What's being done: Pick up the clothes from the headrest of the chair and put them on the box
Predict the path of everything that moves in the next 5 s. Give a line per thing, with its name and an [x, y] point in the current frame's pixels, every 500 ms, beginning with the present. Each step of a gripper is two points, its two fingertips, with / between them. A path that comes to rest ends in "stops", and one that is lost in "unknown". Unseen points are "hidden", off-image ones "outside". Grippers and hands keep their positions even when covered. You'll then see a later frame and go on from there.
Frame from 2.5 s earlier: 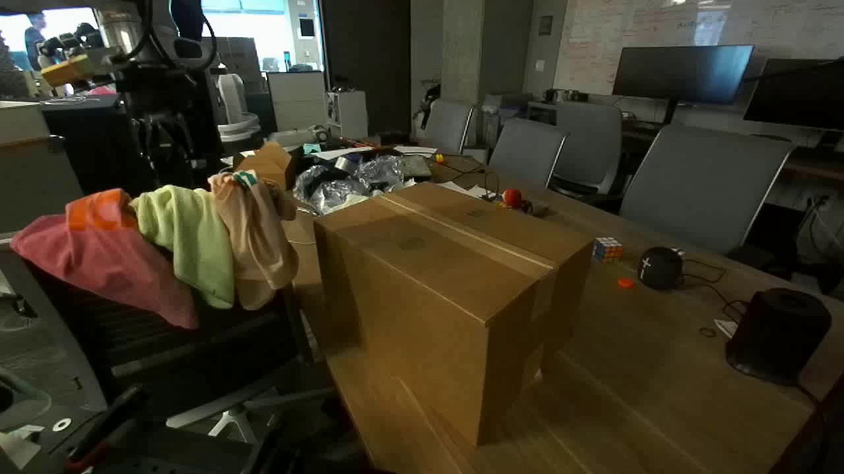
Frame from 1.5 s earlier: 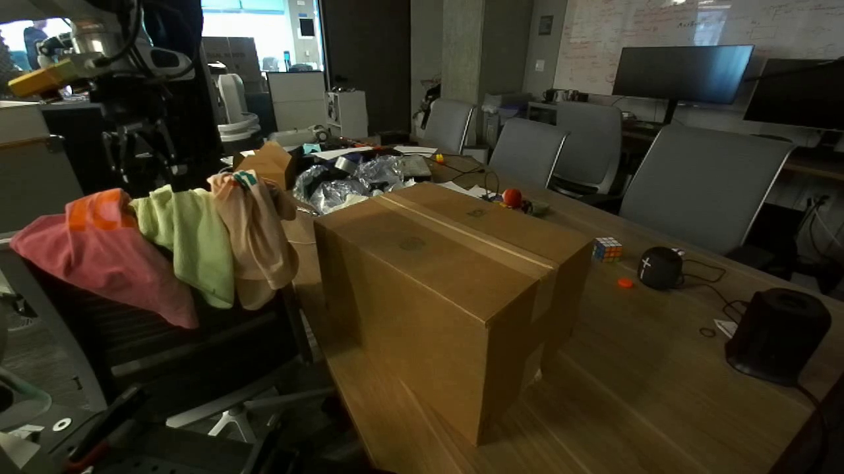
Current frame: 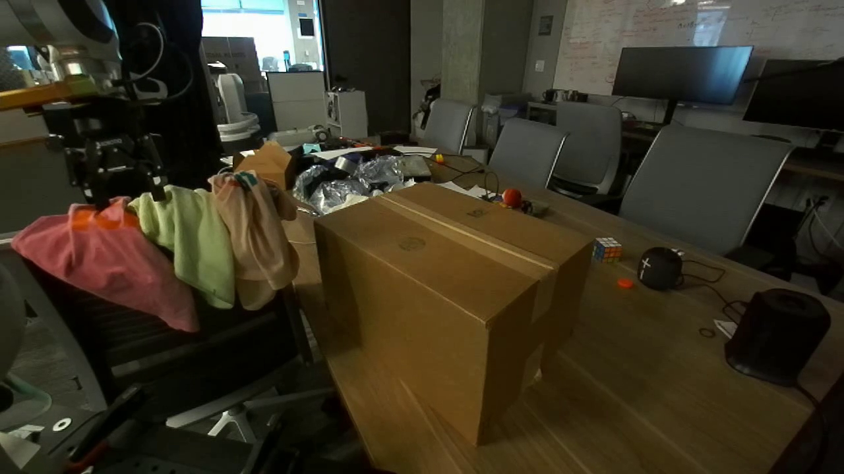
pink garment with orange print: [107, 258] [109, 257] [110, 257] [116, 263] [128, 273] [125, 261] [107, 228] [138, 200] [170, 172] [215, 156] [237, 158]
light green cloth: [193, 237] [195, 238] [201, 239] [205, 241] [207, 242] [192, 227] [177, 178] [201, 157] [226, 136] [271, 128] [289, 133]
gripper: [157, 200]/[106, 210] [164, 202]/[113, 211] [173, 212]/[122, 221] [170, 222]/[146, 226] [160, 224]/[160, 224] [152, 201]/[151, 202] [137, 158]/[136, 159] [159, 131]/[158, 131] [190, 103]/[190, 103] [233, 91]/[233, 90] [258, 97]/[258, 97]

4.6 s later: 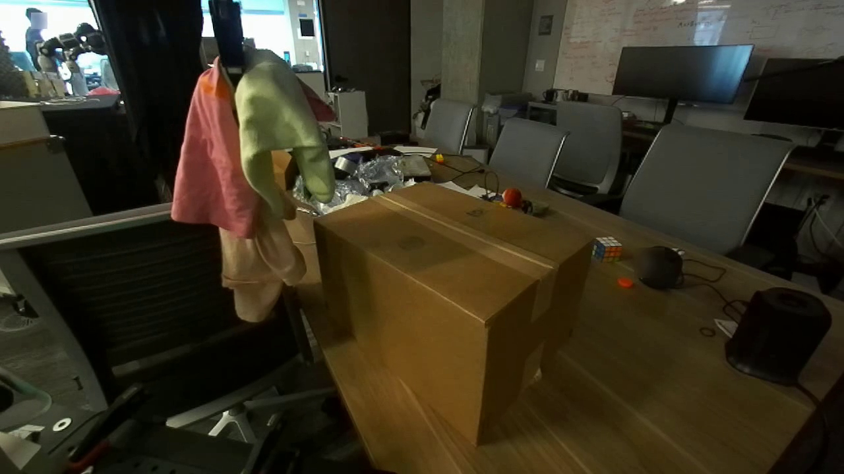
pink garment with orange print: [224, 153] [245, 157] [286, 148] [332, 136] [370, 133] [389, 141] [384, 175] [379, 210] [377, 226] stops
light green cloth: [281, 126] [296, 131] [332, 122] [369, 115] [401, 119] [414, 137] [407, 183] [400, 230] [397, 252] stops
gripper: [241, 91]/[241, 91] [266, 97]/[266, 96] [306, 92]/[306, 92] [347, 84]/[347, 83] [388, 85]/[388, 84] [399, 78]/[400, 78] [398, 78]/[400, 78] [373, 80]/[390, 79] [332, 107]/[350, 106] [220, 140]/[232, 143] [158, 164]/[159, 176]

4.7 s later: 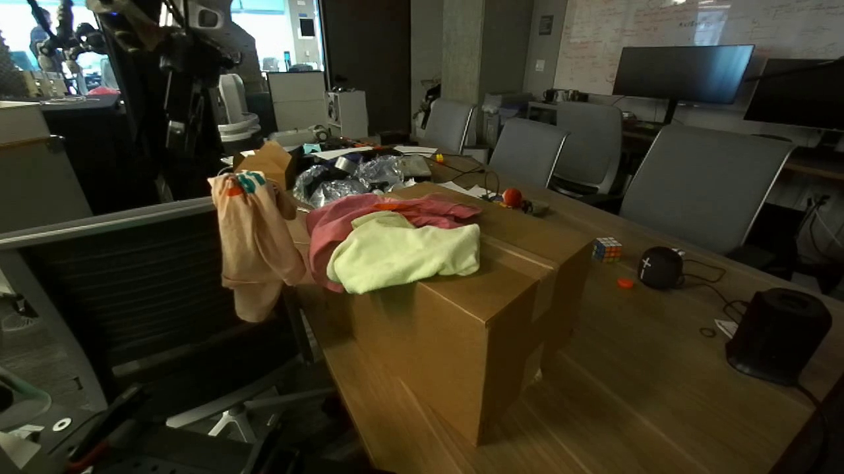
peach shirt with colorful lettering: [257, 241] [257, 241] [257, 241] [257, 241] [257, 241] [257, 241] [257, 241] [256, 242] [253, 241] [248, 228] [241, 202]
gripper: [178, 150]/[186, 158] [165, 171]/[159, 186] [187, 166]/[170, 186] [204, 164]/[178, 180] [230, 171]/[199, 183] [237, 183]/[206, 194] [236, 187]/[207, 197] [228, 196]/[217, 200] [224, 197]/[222, 198] [222, 169]/[220, 169] [210, 124]/[209, 125]

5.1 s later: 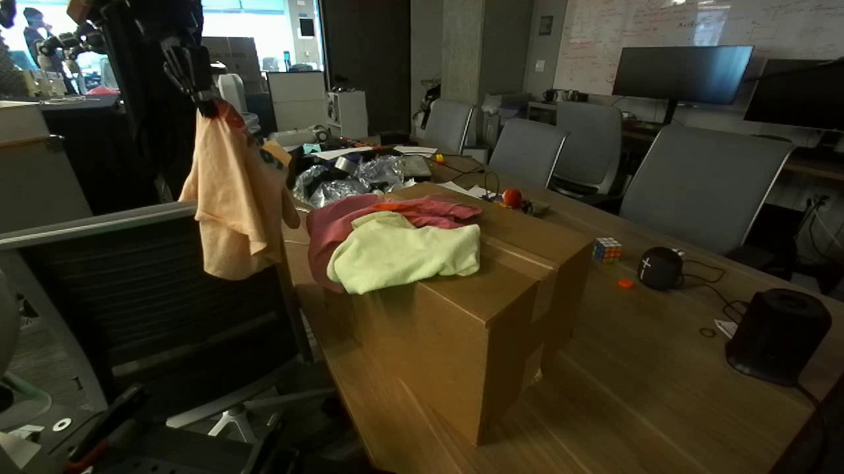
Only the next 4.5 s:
peach shirt with colorful lettering: [239, 195] [272, 169] [319, 162] [339, 143] [361, 130] [370, 123] [371, 176] [372, 217] stops
gripper: [212, 117]/[211, 117] [260, 92]/[259, 92] [306, 77]/[306, 77] [331, 55]/[331, 55] [356, 32]/[357, 32] [359, 33]/[360, 33] [359, 30]/[368, 31] [350, 21]/[371, 24] [321, 30]/[333, 35] [271, 73]/[270, 83]

